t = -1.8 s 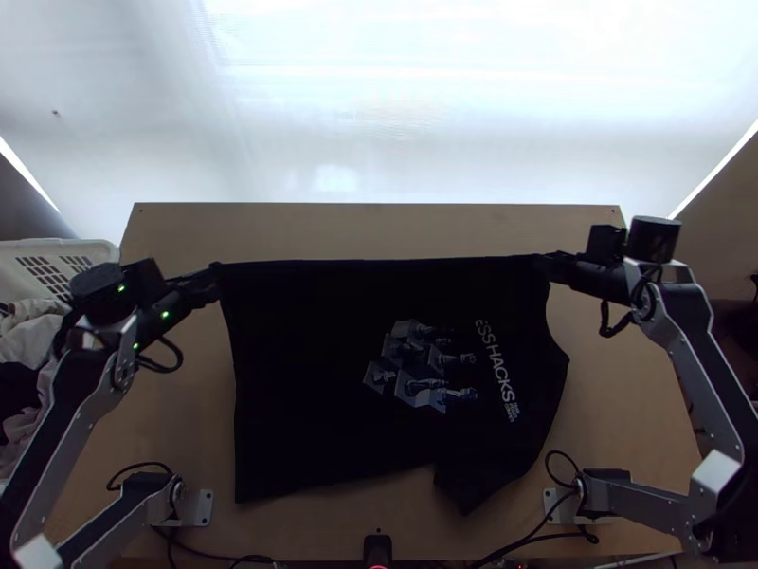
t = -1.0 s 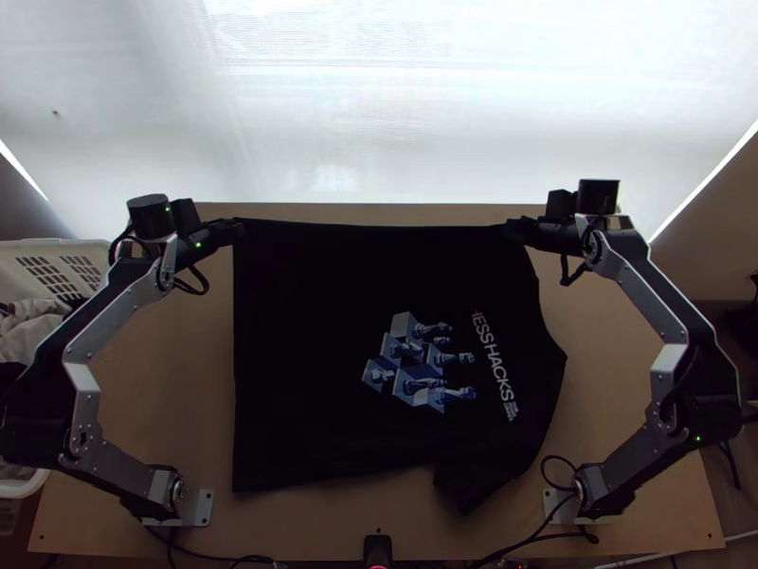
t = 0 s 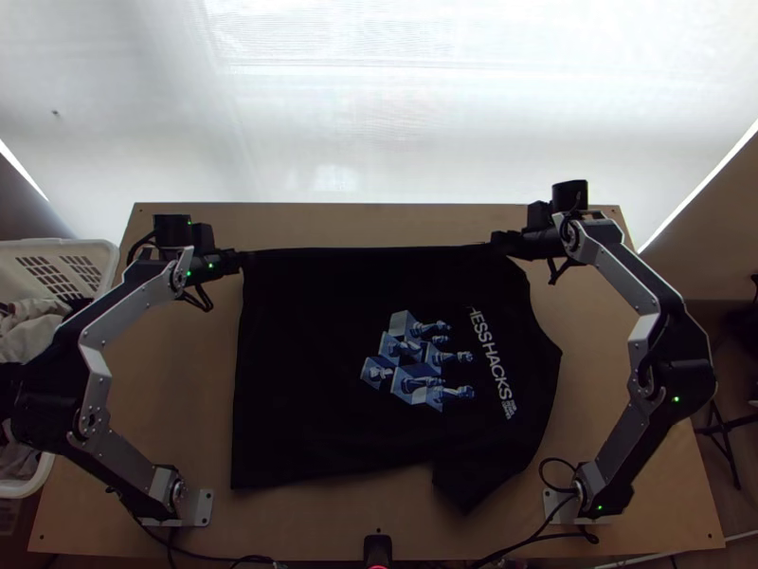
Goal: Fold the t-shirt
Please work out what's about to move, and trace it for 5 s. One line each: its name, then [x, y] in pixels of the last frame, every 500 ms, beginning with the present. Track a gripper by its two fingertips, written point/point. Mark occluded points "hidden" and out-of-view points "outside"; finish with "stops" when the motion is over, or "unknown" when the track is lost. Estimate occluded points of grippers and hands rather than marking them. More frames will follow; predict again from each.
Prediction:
black printed t-shirt: [390, 363] [392, 372] [393, 375] stops
robot's left gripper: [242, 261]/[242, 261] [244, 299]/[244, 299] [242, 311]/[242, 311] [247, 324]/[247, 324] [243, 343]/[257, 345] [236, 348]/[269, 356] [239, 361]/[272, 374] [242, 356]/[275, 369] [242, 348]/[275, 360] [237, 351]/[270, 362] [216, 427]/[244, 456]
robot's right gripper: [496, 247]/[496, 247] [506, 273]/[506, 273] [510, 297]/[510, 297] [512, 305]/[514, 306] [511, 311]/[519, 313] [519, 347]/[546, 354] [531, 408]/[558, 420] [526, 433]/[556, 450] [523, 440]/[540, 447] [528, 439]/[528, 439] [528, 436]/[528, 436]

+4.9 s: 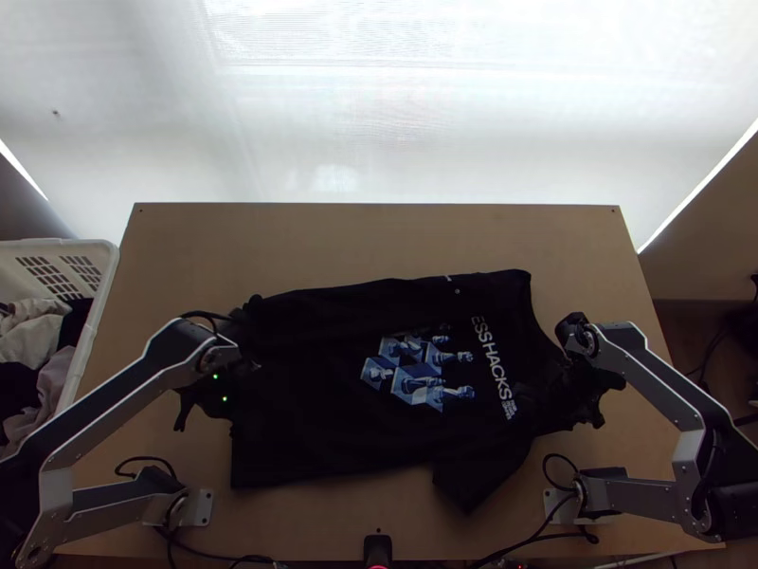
black printed t-shirt: [393, 379] [394, 379] [395, 379] [396, 379] [397, 378] [399, 373] [400, 366] [399, 359] [397, 353] [395, 348] [395, 345]
robot's left gripper: [220, 418]/[250, 444] [218, 456]/[240, 491] [227, 477]/[246, 515] [240, 479]/[253, 502] [262, 471]/[262, 471] [265, 438]/[265, 438] [262, 412]/[262, 412] [251, 397]/[251, 397] [247, 379]/[247, 379] [240, 358]/[240, 358] [240, 353]/[240, 353]
robot's right gripper: [528, 436]/[528, 436] [529, 434]/[529, 434] [528, 432]/[529, 432] [529, 431]/[529, 431] [531, 430]/[531, 430] [534, 414]/[534, 414] [535, 386]/[535, 386] [536, 378]/[536, 378] [528, 358]/[528, 358] [524, 344]/[524, 344] [515, 325]/[515, 325]

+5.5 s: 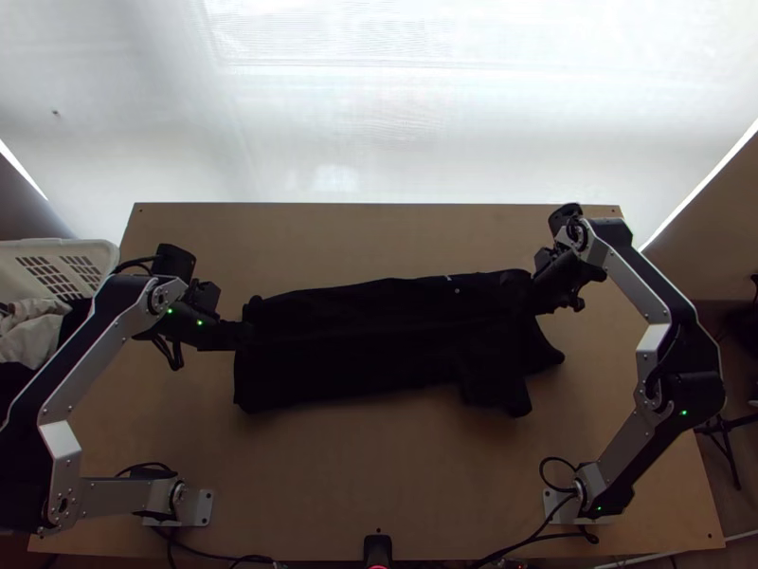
robot's left gripper: [242, 351]/[242, 351] [242, 330]/[242, 330] [245, 315]/[245, 315] [245, 318]/[245, 318] [249, 327]/[249, 327] [246, 322]/[252, 322] [211, 299]/[247, 297] [203, 334]/[236, 327] [225, 345]/[252, 337] [236, 347]/[262, 341] [263, 352]/[280, 349]
robot's right gripper: [514, 316]/[514, 316] [513, 294]/[513, 294] [504, 293]/[504, 293] [498, 285]/[498, 285] [500, 279]/[503, 279] [480, 275]/[517, 278] [421, 283]/[459, 277] [339, 312]/[372, 303] [342, 317]/[373, 311] [347, 317]/[378, 312] [357, 303]/[387, 299]

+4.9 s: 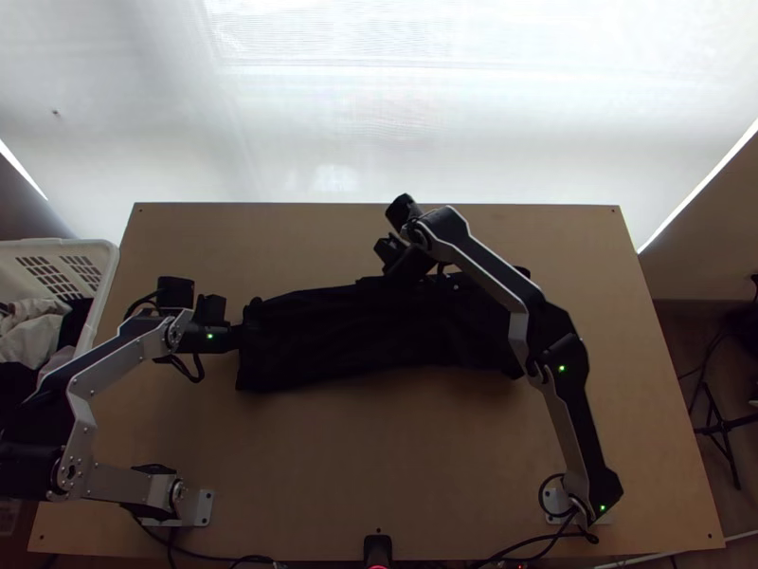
black printed t-shirt: [394, 328] [377, 328] [318, 327] [317, 323] [351, 321] [374, 323] [387, 324] stops
robot's left gripper: [255, 351]/[278, 347] [268, 337]/[269, 337] [180, 327]/[181, 326] [205, 300]/[205, 300] [313, 293]/[314, 293] [386, 307]/[387, 306] [433, 312]/[461, 314] [413, 258]/[446, 257] [336, 251]/[368, 250] [302, 248]/[336, 247] [290, 245]/[325, 243]
robot's right gripper: [352, 311]/[383, 306] [397, 273]/[427, 273] [440, 266]/[470, 269] [453, 270]/[482, 273] [465, 274]/[494, 279] [471, 282]/[500, 289] [472, 297]/[500, 304] [463, 291]/[492, 295] [415, 288]/[442, 295] [414, 304]/[444, 312] [418, 305]/[450, 309]

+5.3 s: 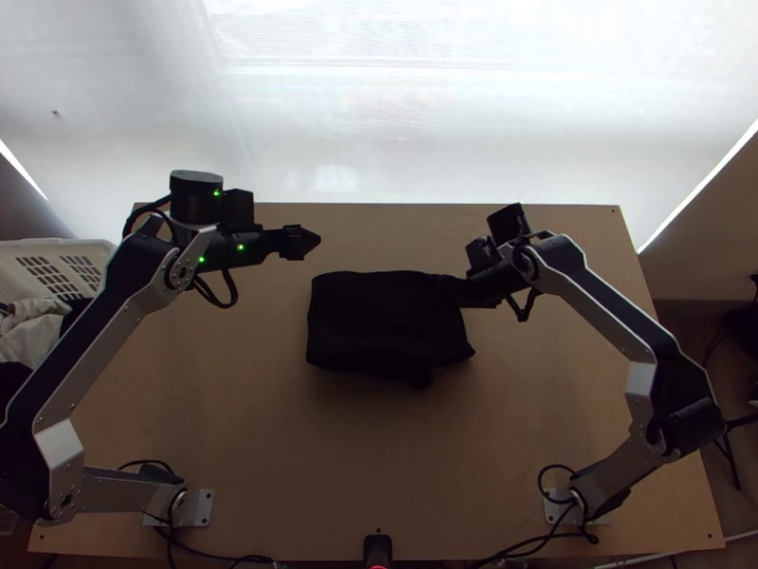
black printed t-shirt: [388, 324] [399, 319] [409, 313] [432, 306] [512, 289] [560, 281] [570, 281] stops
robot's left gripper: [287, 243]/[321, 241] [274, 236]/[309, 232] [252, 231]/[286, 225] [250, 223]/[284, 217] [254, 222]/[288, 216] [255, 221]/[289, 215] [254, 217]/[288, 211] [252, 216]/[286, 209] [254, 216]/[287, 209] [217, 211]/[254, 208] [132, 262]/[174, 254]
robot's right gripper: [418, 304]/[450, 306] [379, 322]/[413, 299] [372, 343]/[402, 318] [422, 328]/[456, 313] [496, 298]/[533, 299] [545, 279]/[582, 288] [546, 241]/[587, 249] [508, 245]/[546, 249] [509, 243]/[549, 248] [551, 250]/[600, 248] [565, 276]/[619, 272]

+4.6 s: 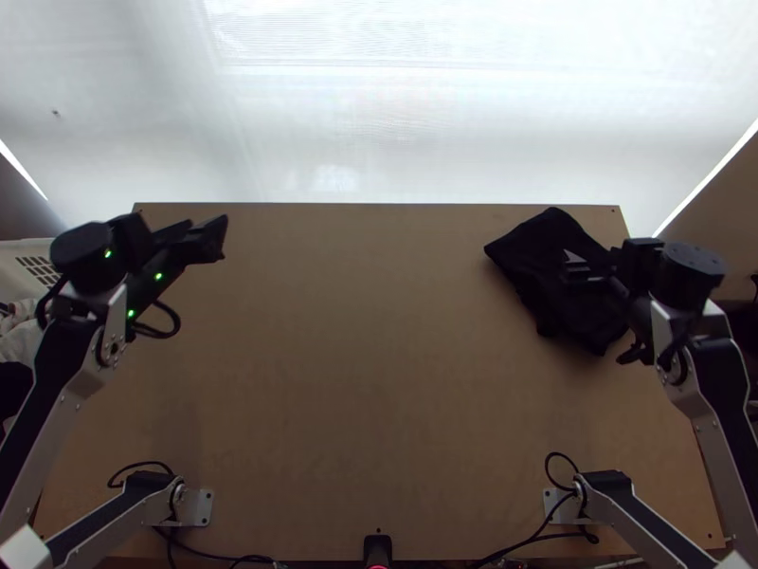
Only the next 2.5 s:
robot's left gripper: [195, 222]/[233, 217] [117, 279]/[160, 268] [109, 318]/[153, 306] [122, 342]/[165, 331] [139, 357]/[180, 346] [142, 360]/[182, 349]
robot's right gripper: [557, 251]/[609, 248] [564, 288]/[617, 283] [542, 325]/[589, 319] [536, 349]/[581, 342] stops

